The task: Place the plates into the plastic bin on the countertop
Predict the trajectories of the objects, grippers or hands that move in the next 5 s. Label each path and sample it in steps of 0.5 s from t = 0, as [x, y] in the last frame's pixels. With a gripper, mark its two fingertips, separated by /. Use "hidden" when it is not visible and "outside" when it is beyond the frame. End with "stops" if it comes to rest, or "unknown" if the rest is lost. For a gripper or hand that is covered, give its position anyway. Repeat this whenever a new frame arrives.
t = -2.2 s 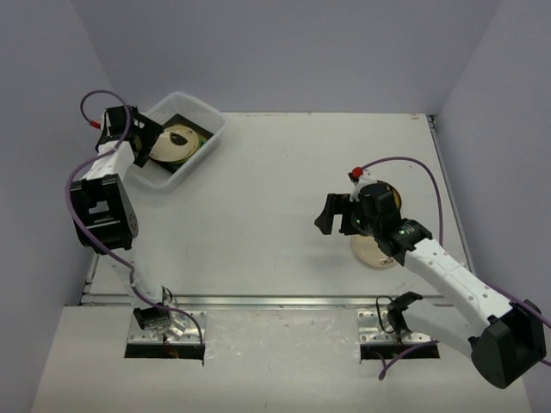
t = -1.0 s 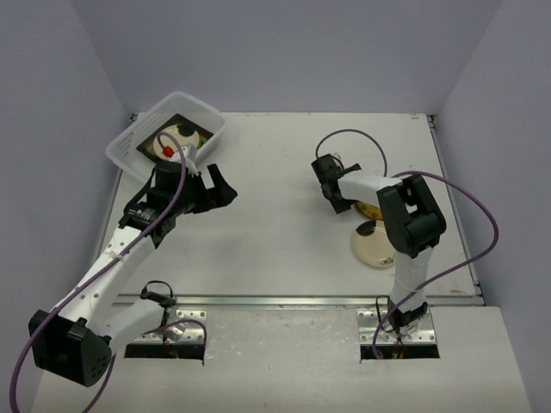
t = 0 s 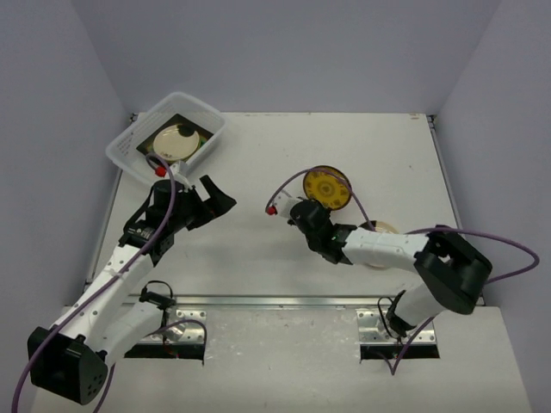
yellow patterned plate: [327, 188] [286, 198] [245, 208] [179, 156] [173, 146] [175, 143] stops
cream plate with dark patch: [377, 244] [377, 244] [377, 244] [377, 244] [377, 244] [377, 244] [377, 244] [379, 244] [385, 244] [370, 234] [334, 215]
robot's left gripper: [211, 211]/[234, 201] [232, 214]/[248, 204] [230, 201]/[230, 201] [158, 157]/[158, 157] [155, 147]/[161, 132] [153, 149]/[165, 126] [161, 158]/[175, 137] [159, 154]/[181, 135] [166, 186]/[190, 172] [173, 193]/[196, 181] [207, 213]/[227, 201]
robot's right gripper: [315, 203]/[315, 203] [264, 239]/[264, 239] [261, 250]/[265, 220] [297, 233]/[323, 213] [304, 249]/[330, 231] [304, 245]/[331, 232] [304, 240]/[332, 232] [349, 238]/[375, 231] [360, 244]/[372, 240] [355, 239]/[355, 239] [315, 228]/[315, 228]

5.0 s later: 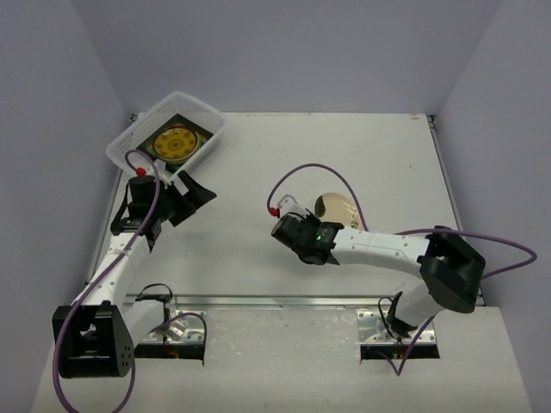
cream plate with dark patch: [338, 214] [278, 224] [265, 218] [189, 148] [178, 140] stops
robot's left gripper: [196, 209]/[215, 196] [238, 217]/[254, 206] [257, 217]/[258, 217] [184, 156]/[185, 156] [155, 149]/[160, 139] [159, 146]/[172, 123] [140, 142]/[155, 117] [132, 159]/[160, 143] [159, 191]/[191, 189] [150, 190]/[184, 188] [149, 191]/[183, 188]
robot's right gripper: [323, 227]/[323, 227] [280, 243]/[280, 243] [269, 247]/[269, 247] [295, 224]/[321, 205] [310, 215]/[341, 201] [306, 222]/[336, 210] [309, 210]/[339, 200] [344, 190]/[378, 186] [363, 210]/[398, 206] [367, 213]/[402, 209] [368, 214]/[403, 210]

